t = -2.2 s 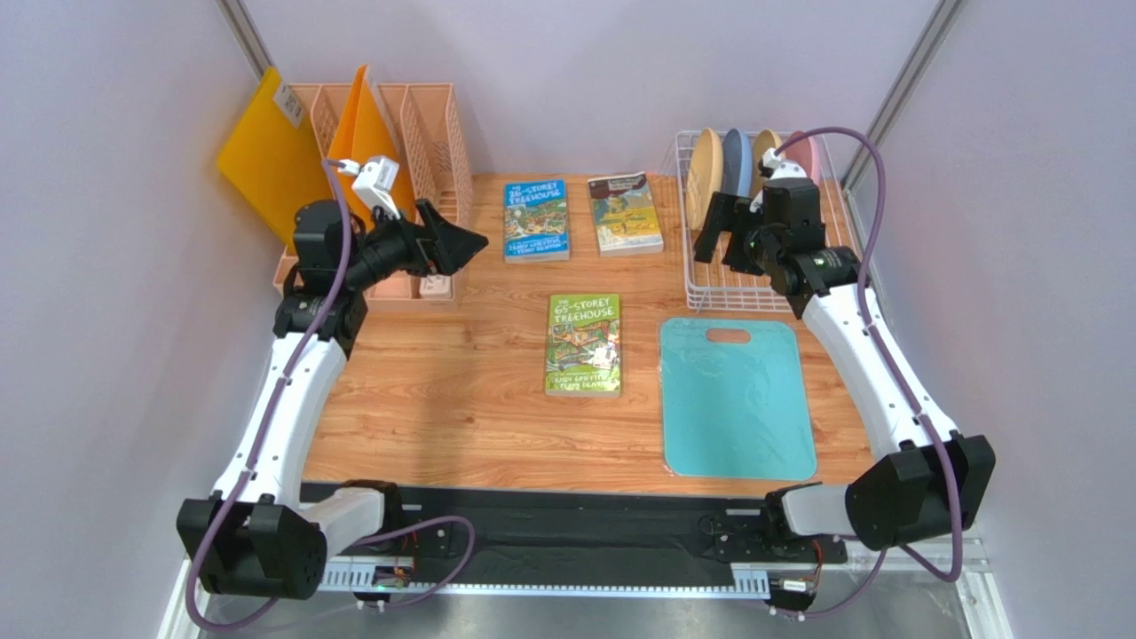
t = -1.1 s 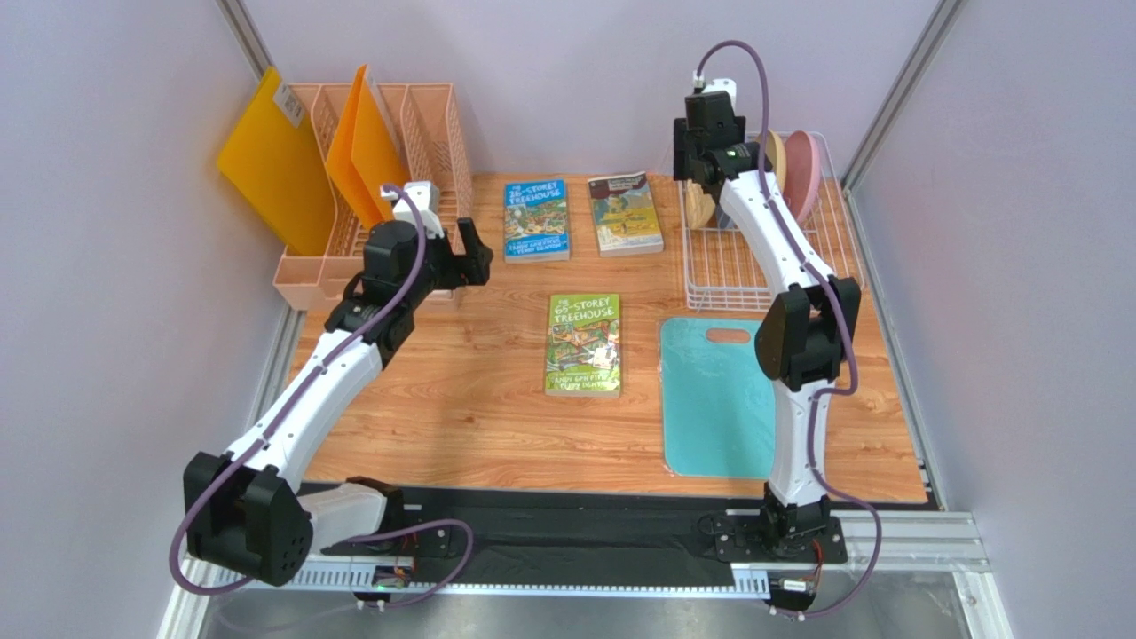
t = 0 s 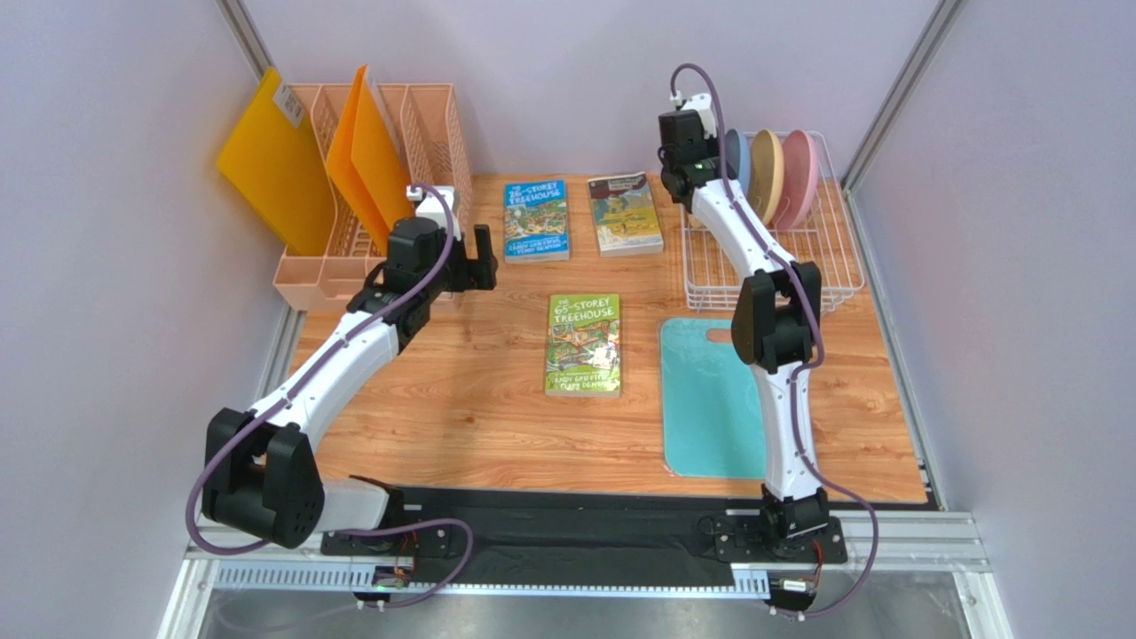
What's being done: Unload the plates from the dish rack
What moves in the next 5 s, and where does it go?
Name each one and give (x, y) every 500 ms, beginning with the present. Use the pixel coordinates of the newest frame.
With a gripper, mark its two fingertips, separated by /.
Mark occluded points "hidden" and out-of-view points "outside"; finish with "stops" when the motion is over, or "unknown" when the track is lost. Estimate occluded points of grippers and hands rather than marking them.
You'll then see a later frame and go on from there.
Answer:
yellow plate: (705, 178) (702, 166) (689, 168) (638, 222) (584, 290) (550, 320) (521, 344) (477, 367) (473, 372) (470, 380) (464, 379)
robot's left gripper: (448, 260)/(495, 262) (444, 261)/(492, 262) (452, 258)/(499, 261) (483, 278)/(520, 281) (495, 315)/(526, 316) (503, 320)/(503, 320) (469, 350)/(469, 350) (425, 385)/(425, 385) (418, 386)/(428, 382) (413, 389)/(429, 383) (452, 344)/(484, 339)
robot's right gripper: (720, 174)/(721, 174) (718, 157)/(719, 157) (715, 151)/(716, 151) (692, 226)/(693, 226) (620, 307)/(621, 307) (606, 313)/(607, 313) (604, 311)/(640, 309) (631, 294)/(670, 294) (659, 286)/(699, 289) (684, 273)/(727, 277) (732, 200)/(774, 206)

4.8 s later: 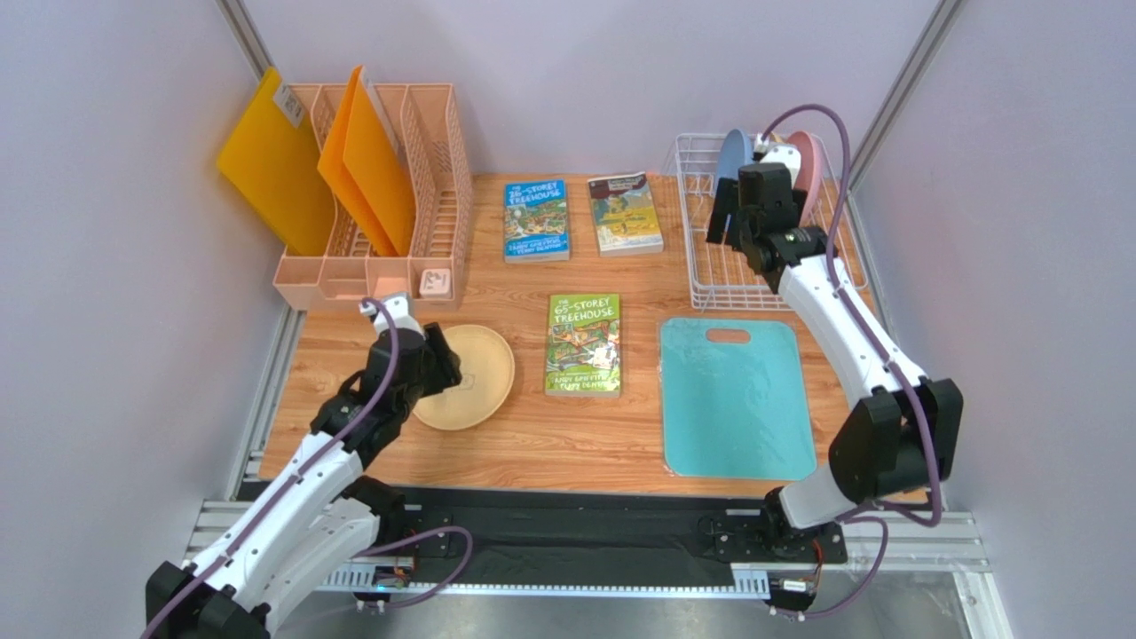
blue plate: (733, 179) (733, 179) (733, 179) (733, 179) (764, 141) (666, 218) (587, 295) (563, 312) (536, 330) (481, 358) (476, 372)
robot's left gripper: (429, 365)/(457, 357) (483, 325)/(524, 327) (495, 326)/(535, 330) (494, 325)/(534, 328) (488, 320)/(529, 323) (494, 323)/(532, 328) (502, 323)/(539, 328) (514, 321)/(514, 321) (478, 336)/(478, 336) (430, 376)/(430, 376) (422, 388)/(429, 385)
robot's right gripper: (724, 227)/(769, 234) (730, 172)/(758, 172) (751, 178)/(758, 177) (755, 171)/(757, 170) (783, 148)/(784, 148) (717, 213)/(719, 213) (627, 303)/(628, 303) (607, 314)/(608, 314) (596, 311)/(622, 315) (616, 305)/(643, 309) (632, 301)/(662, 304)

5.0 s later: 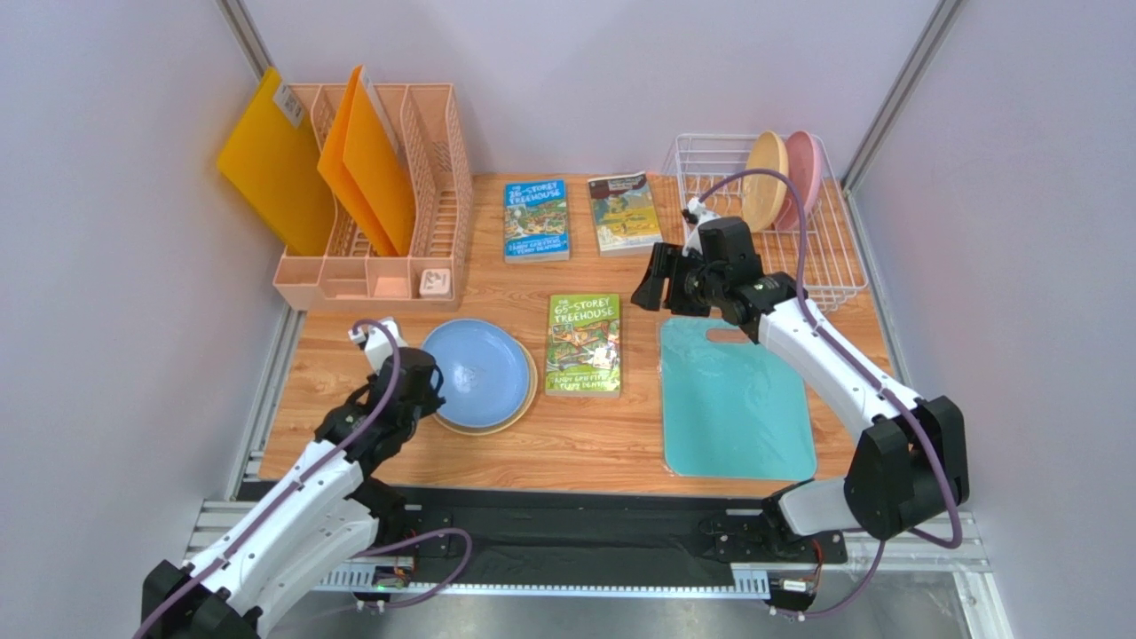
yellow plate: (765, 179) (765, 179) hidden hidden hidden (771, 179) (784, 169) (732, 164) (619, 265) (582, 300) (579, 300)
robot's left gripper: (421, 388)/(430, 385) (410, 391)/(453, 375) (479, 333)/(522, 337) (501, 332)/(539, 340) (502, 330)/(541, 338) (502, 331)/(541, 338) (495, 329)/(536, 336) (491, 323)/(531, 329) (487, 327)/(526, 333) stops
robot's right gripper: (634, 299)/(664, 302) (689, 252)/(732, 258) (747, 191)/(786, 195) (768, 183)/(791, 183) (785, 186)/(789, 186) (788, 181)/(791, 181) (800, 172)/(802, 172) (796, 164)/(797, 164) (678, 257)/(679, 257) (641, 291)/(642, 291) (639, 292)/(640, 292)

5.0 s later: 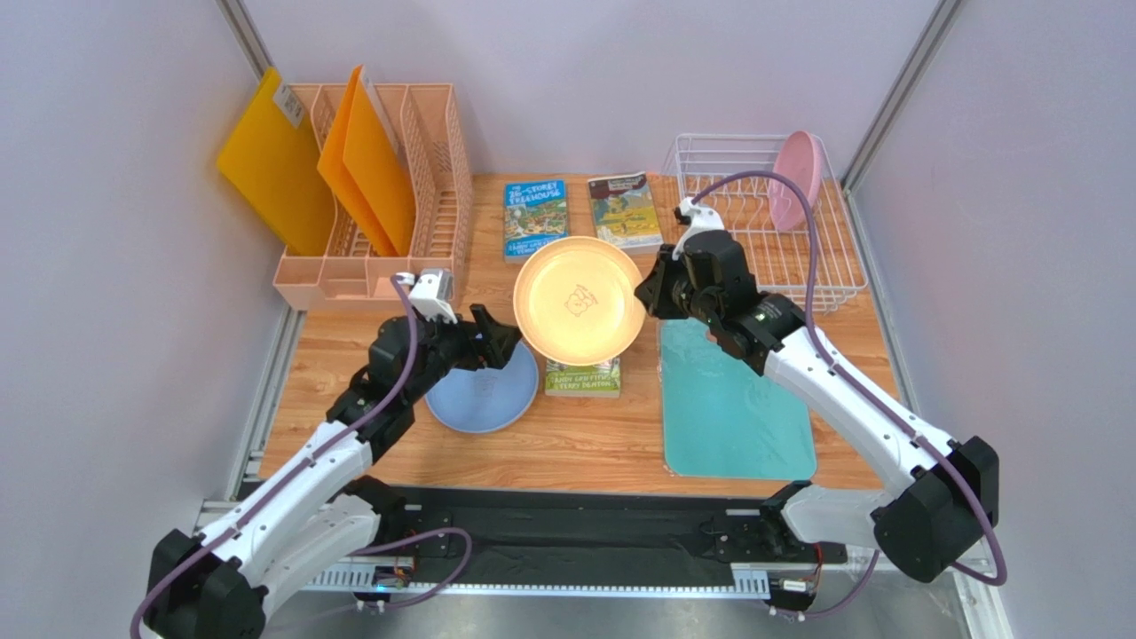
yellow plate: (579, 300) (580, 305) (565, 319) (552, 331) (510, 353) (487, 366) (478, 371) stops
robot's left gripper: (482, 325)/(521, 328) (477, 322)/(515, 324) (501, 326)/(518, 327) (497, 331)/(497, 331) (453, 361)/(453, 361) (430, 374)/(430, 374) (421, 385)/(426, 383) (414, 370)/(464, 359) (469, 321)/(516, 321) (487, 318)/(533, 322) (489, 317)/(534, 321)
robot's right gripper: (639, 292)/(640, 292) (639, 298)/(640, 298) (621, 310)/(621, 310) (613, 310)/(629, 310) (622, 302)/(646, 302) (641, 297)/(667, 297) (668, 275)/(698, 277) (755, 205)/(795, 213) (813, 165)/(848, 172) (810, 178)/(842, 182) (822, 187)/(823, 187)

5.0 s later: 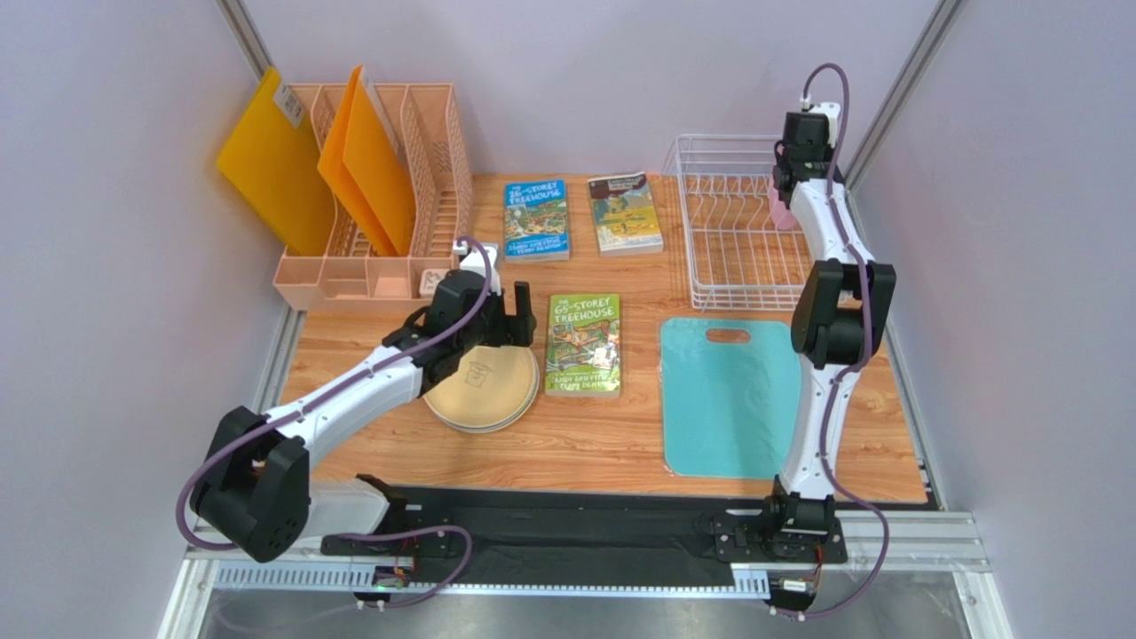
pink plate: (793, 183) (802, 168) (759, 135) (618, 281) (581, 304) (568, 315) (542, 334) (491, 354) (480, 364) stops
robot's left gripper: (489, 317)/(534, 321) (480, 322)/(527, 324) (480, 320)/(526, 322) (492, 330)/(533, 333) (498, 327)/(535, 331) (508, 325)/(522, 326) (495, 333)/(495, 333) (439, 366)/(439, 366) (429, 371)/(435, 369) (413, 375)/(449, 362) (399, 325)/(450, 313)
robot's right gripper: (822, 186)/(823, 186) (821, 174)/(821, 174) (804, 161)/(806, 162) (662, 298)/(663, 298) (633, 312)/(634, 312) (617, 325)/(618, 325) (605, 330)/(629, 332) (614, 325)/(644, 326) (620, 327)/(652, 326) (633, 325)/(671, 324) (671, 298)/(721, 298)

